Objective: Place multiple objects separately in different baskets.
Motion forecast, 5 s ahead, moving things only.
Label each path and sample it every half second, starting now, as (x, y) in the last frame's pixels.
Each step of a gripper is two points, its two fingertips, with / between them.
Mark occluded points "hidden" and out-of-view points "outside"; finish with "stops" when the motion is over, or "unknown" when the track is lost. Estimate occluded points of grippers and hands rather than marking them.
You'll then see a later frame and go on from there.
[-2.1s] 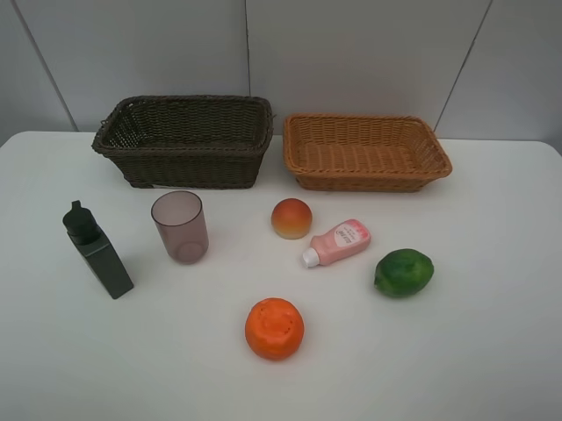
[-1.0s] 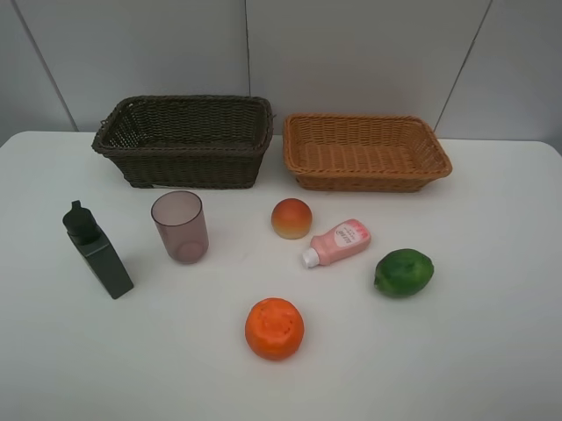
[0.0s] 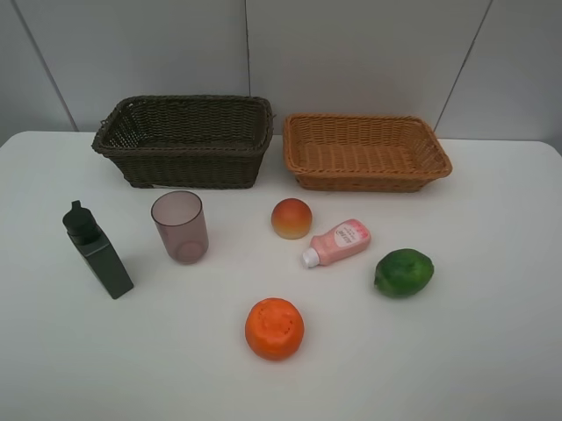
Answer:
green lime: (404, 273) (404, 273) (404, 273) (404, 273) (404, 273) (404, 273) (404, 273) (404, 273) (402, 220) (399, 154) (380, 131)
black robot gripper: outside outside (415, 191)/(488, 185) (392, 221)/(463, 234) (388, 240)/(458, 270) (375, 256)/(440, 290) (375, 263)/(431, 294) (375, 270)/(423, 297) (373, 224)/(420, 237) (371, 164)/(419, 161) (356, 142)/(399, 131)

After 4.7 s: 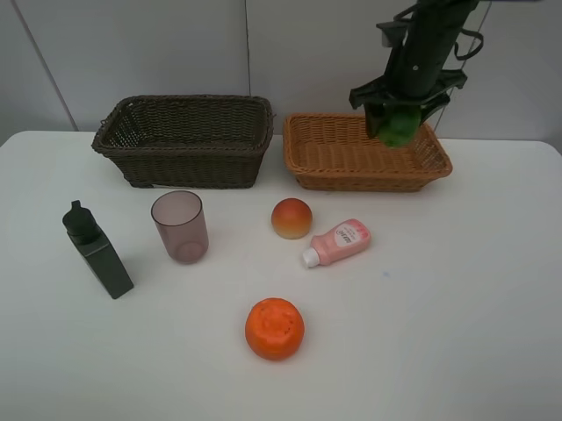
green lime: (398, 125) (366, 136) (354, 141) (348, 145) stops
black robot gripper: (371, 138)/(418, 127) (344, 145)/(384, 135) (338, 142)/(385, 133) (319, 149)/(372, 142) (283, 180)/(343, 175) (261, 200)/(325, 200) (257, 197)/(320, 200) (258, 210)/(319, 212) (260, 222)/(319, 224) (265, 224)/(312, 225) (269, 225)/(308, 225)

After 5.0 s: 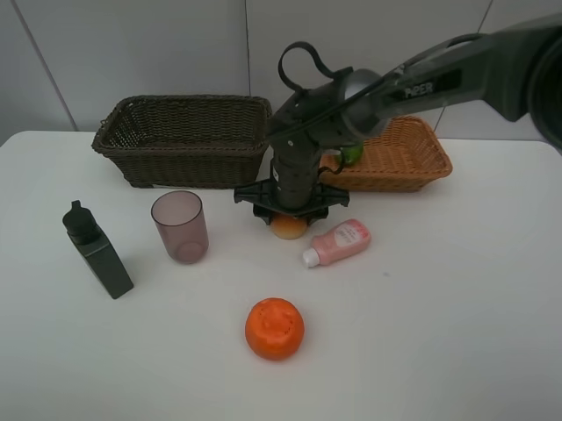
red-yellow peach: (289, 219) (292, 206) (330, 174) (382, 136) (399, 136) (393, 144) (386, 140) (381, 137) (381, 137) hidden hidden
black robot gripper: (269, 225)/(308, 225) (271, 214)/(312, 208) (309, 183)/(352, 173) (361, 144)/(404, 135) (380, 144)/(419, 138) (372, 154)/(422, 148) (370, 149)/(427, 142) (365, 148)/(426, 140) (344, 165)/(407, 153) (306, 209)/(376, 200) (268, 251)/(346, 246)

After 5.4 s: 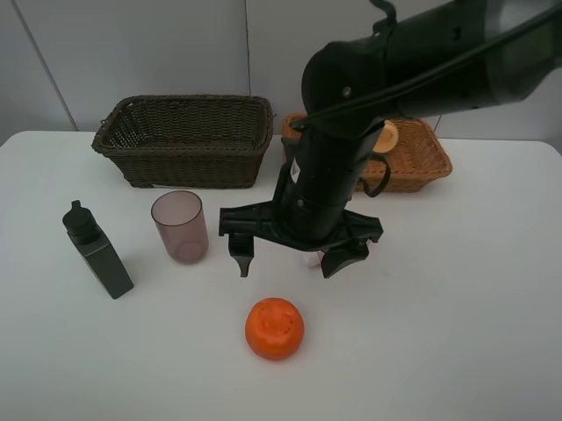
orange: (274, 328) (274, 328) (274, 328) (274, 328) (278, 330) (284, 323) (279, 280) (288, 184) (310, 132) (325, 124) (324, 143)
black robot gripper: (244, 277)/(326, 278) (241, 303)/(321, 303) (238, 329)/(317, 328) (238, 342)/(316, 341) (244, 346)/(310, 346) (254, 343)/(315, 336) (251, 305)/(311, 286) (260, 202)/(316, 188) (283, 143)/(333, 136) (300, 132)/(346, 128) (304, 140)/(351, 139)

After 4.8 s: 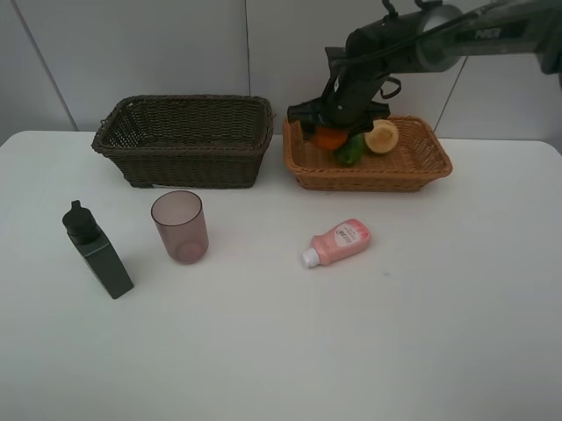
red-yellow peach: (381, 137) (382, 137) (394, 137) hidden hidden (396, 137) stops
orange: (329, 132) (320, 153) stops
pink bottle with white cap: (338, 243) (338, 243) (338, 243) (338, 243) (338, 243) (338, 243) (338, 243) (337, 246) (336, 247) (334, 240) (309, 178)
black robot gripper: (306, 140)/(350, 138) (302, 140)/(352, 139) (308, 137)/(366, 139) (312, 167)/(371, 181) (316, 202)/(374, 231) (312, 213)/(365, 246) (317, 224)/(369, 255) (321, 235)/(359, 259) (322, 239)/(356, 261) (318, 234)/(352, 252) (285, 185)/(326, 177)

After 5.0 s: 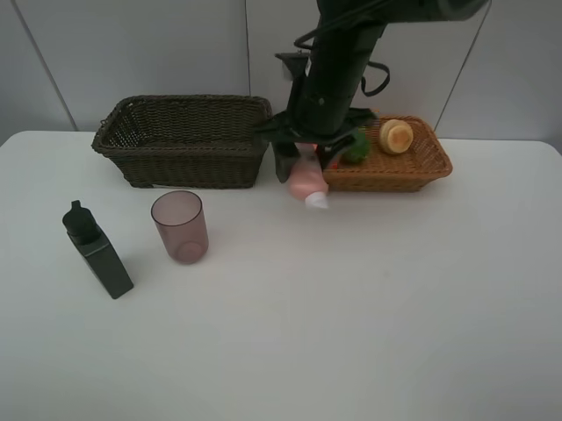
pink bottle with white cap: (307, 173) (226, 99) (205, 49) (220, 92) (223, 115) (187, 144) stops
black robot gripper: (283, 182)/(324, 171) (200, 97)/(242, 86) (197, 67)/(186, 30) (197, 108)/(204, 85) (198, 129)/(212, 106) (202, 124)/(204, 97) (264, 145)/(285, 122) (316, 176)/(371, 167) outside outside outside

